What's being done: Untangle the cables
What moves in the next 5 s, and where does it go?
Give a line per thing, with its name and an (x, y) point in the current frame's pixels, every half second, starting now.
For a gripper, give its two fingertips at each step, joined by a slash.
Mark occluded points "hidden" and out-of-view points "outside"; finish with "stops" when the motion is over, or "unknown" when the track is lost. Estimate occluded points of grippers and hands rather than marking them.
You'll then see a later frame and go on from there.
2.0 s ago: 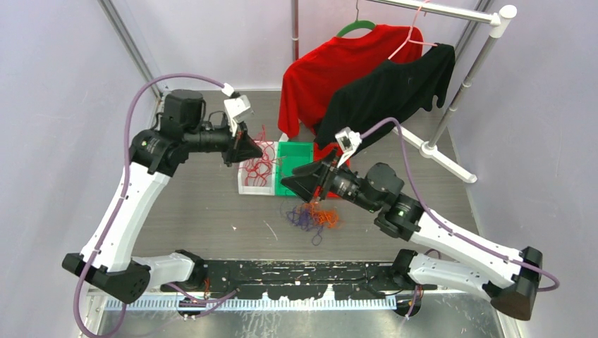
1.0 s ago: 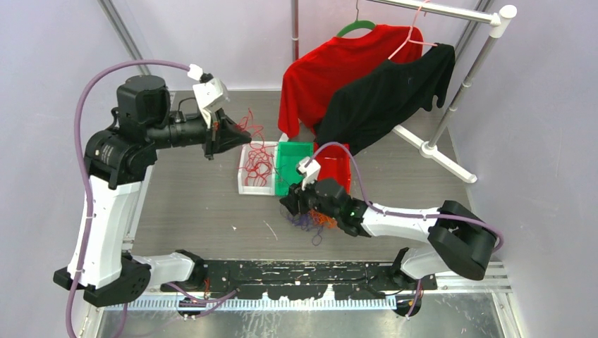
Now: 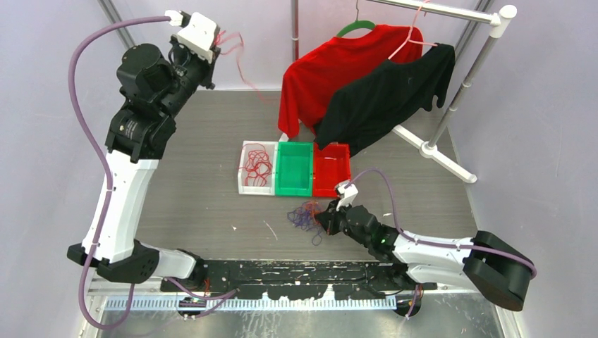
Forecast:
red cable: (239, 62) (238, 69) (249, 124) (254, 148) (257, 159) (258, 165) stops
robot's left gripper: (217, 47)/(218, 47) (221, 51)/(222, 52) (235, 118)/(236, 119) (241, 131)/(241, 131) (244, 149)/(245, 150) (250, 162)/(251, 163) (257, 167)/(257, 168) (257, 153)/(271, 174) (258, 142)/(272, 163) (244, 138)/(261, 155) (234, 146)/(253, 161)
robot's right gripper: (316, 215)/(316, 215) (319, 217)/(321, 216) (318, 211)/(324, 208) (322, 210)/(329, 207) (323, 209)/(329, 207) (322, 209)/(329, 207) (323, 202)/(329, 200) (323, 198)/(329, 195) (320, 198)/(333, 194) (316, 207)/(335, 202) (317, 208)/(327, 206)

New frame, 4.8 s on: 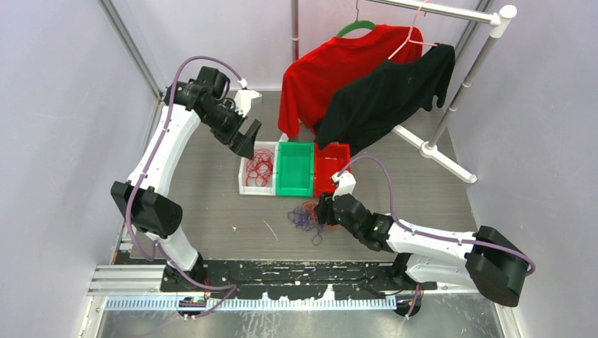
orange cable: (320, 215) (320, 215) (321, 215) (321, 213) (310, 205) (299, 196) (296, 196) (296, 200) (295, 201) (296, 203) (297, 212)
purple cable: (303, 218) (303, 218) (303, 218) (302, 219) (299, 222) (295, 225) (289, 225) (287, 225) (287, 224) (287, 227) (287, 236)
tangle of orange and purple cables: (310, 219) (310, 219) (311, 219) (311, 219) (304, 219) (297, 220) (292, 220) (291, 219) (291, 219) (292, 221) (293, 231)
robot's left gripper: (235, 143)/(253, 157) (232, 148)/(250, 163) (231, 149)/(249, 165) (233, 151)/(251, 167) (253, 165)/(266, 183) (272, 166)/(279, 186) (284, 161)/(289, 181) (286, 162)/(290, 173) (290, 165)/(291, 166) (295, 171)/(295, 173) (294, 174)/(294, 175)
robot's right gripper: (316, 208)/(329, 205) (322, 210)/(336, 207) (334, 221)/(340, 220) (335, 208)/(335, 208) (325, 181)/(325, 181) (300, 169)/(300, 169) (296, 168)/(296, 168) (294, 174)/(294, 174) (289, 179)/(297, 172) (304, 173)/(320, 161) (285, 194)/(299, 177)

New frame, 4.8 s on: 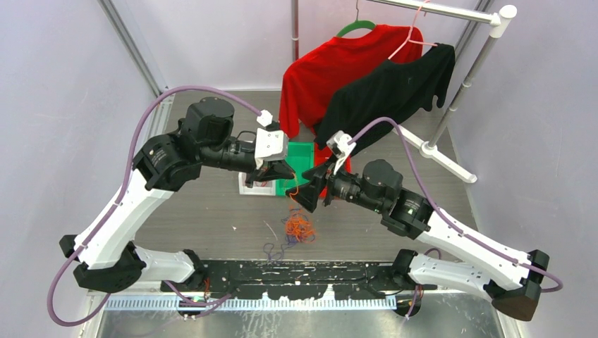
orange cable: (297, 215) (298, 205) (299, 195) (299, 180) (298, 145) (287, 96) (282, 97) (282, 105) (280, 102) (279, 98) (279, 96)
purple cable: (288, 238) (286, 232) (285, 226) (283, 222) (279, 222) (282, 218) (276, 213) (270, 212) (273, 213) (276, 214) (278, 215)
tangle of orange and purple cables: (293, 232) (292, 229) (291, 225) (287, 222) (280, 221) (282, 217) (276, 213) (270, 213) (272, 214) (275, 214) (277, 216)
robot's left gripper: (295, 174)/(295, 176) (295, 170)/(295, 171) (299, 156)/(299, 157) (295, 141)/(295, 142) (289, 92)/(290, 94) (267, 36)/(269, 38) (254, 26)/(255, 28) (271, 45)/(272, 47) (275, 48)/(276, 50) (256, 33)/(258, 35) (233, 6)/(235, 8)
robot's right gripper: (287, 191)/(301, 174) (279, 196)/(292, 179) (268, 179)/(279, 169) (279, 198)/(289, 193) (288, 210)/(298, 206) (294, 210)/(300, 208) (296, 210)/(309, 204) (280, 186)/(293, 165) (254, 181)/(267, 166) (274, 204)/(282, 198) (288, 218)/(290, 218)

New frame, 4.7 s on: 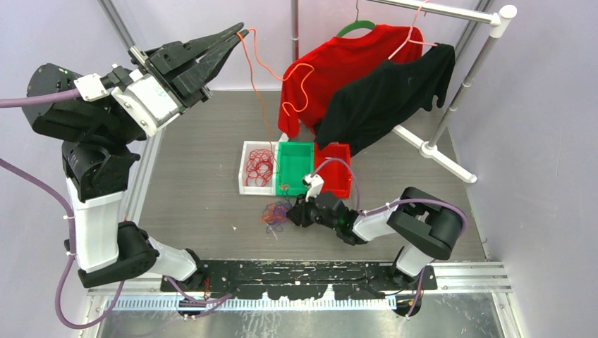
orange cable: (278, 96) (280, 96) (282, 96) (288, 99) (315, 115) (303, 127) (294, 144) (295, 157) (293, 162) (294, 166) (297, 169)
purple cable: (278, 214) (279, 216) (281, 218) (283, 220) (289, 220) stops
robot's left gripper: (244, 25)/(246, 27) outside outside (290, 54)/(290, 56) (305, 77)/(305, 78) (307, 85)/(307, 86) (300, 99)/(301, 100) (300, 115)/(300, 116) (297, 131)/(297, 132) (313, 138)/(314, 139) (316, 136)/(316, 137)
robot's right gripper: (286, 213)/(288, 212) (289, 221)/(290, 220) (289, 224)/(293, 222) (297, 205)/(308, 200) (322, 183)/(334, 183) (325, 182)/(336, 182) (332, 184)/(341, 184) (334, 184)/(342, 184) (337, 182)/(344, 182) stops

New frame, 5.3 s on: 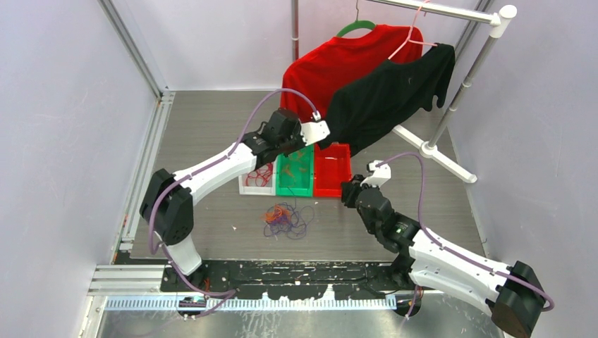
purple cable: (289, 220) (289, 220) (289, 220) (289, 220) (287, 220) (290, 221) (303, 223) (315, 220) (298, 209) (294, 206) (291, 204)
tangle of orange and purple cables: (282, 220) (282, 220) (282, 220) (282, 220) (282, 220) (282, 220) (294, 223) (314, 227) (299, 222) stops
robot's left gripper: (295, 139)/(296, 140) (295, 155)/(295, 155) (288, 141)/(296, 158) (273, 133)/(284, 156) (245, 161)/(259, 183) (243, 168)/(256, 189) (243, 170)/(256, 191) (246, 165)/(256, 190) (268, 181)/(275, 206) (280, 183)/(286, 204) (285, 188)/(286, 189)
robot's right gripper: (343, 183)/(348, 183) (343, 184)/(347, 185) (344, 185)/(348, 186) (329, 189)/(336, 189) (301, 205)/(309, 204) (309, 205)/(309, 205) (335, 218)/(335, 218) (310, 193)/(310, 193) (282, 173)/(282, 173) (263, 172)/(263, 172) (266, 161)/(268, 159)

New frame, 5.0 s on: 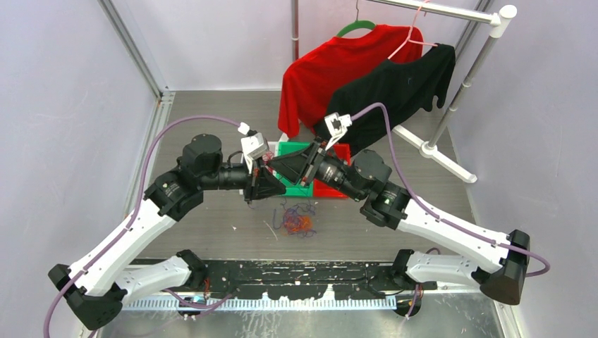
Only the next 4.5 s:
purple cable: (291, 204) (286, 198) (282, 183) (276, 159) (267, 117) (246, 92) (204, 65) (170, 59) (213, 100) (243, 67)
tangle of orange and purple cables: (297, 221) (296, 223) (295, 226) (293, 229) (294, 230) (295, 233) stops
robot's left gripper: (285, 188)/(285, 188) (284, 181)/(285, 182) (288, 157)/(288, 158) (279, 113)/(280, 114) (275, 73)/(276, 75) (228, 22)/(229, 25) outside outside outside (249, 21)/(251, 23)
robot's right gripper: (267, 162)/(271, 159) (294, 177)/(303, 167) (272, 195)/(285, 180) (269, 202)/(282, 189) (270, 214)/(282, 205) (278, 226)/(291, 219) (282, 226)/(295, 218) (280, 228)/(295, 218) (294, 174)/(315, 170) (347, 159)/(366, 163)

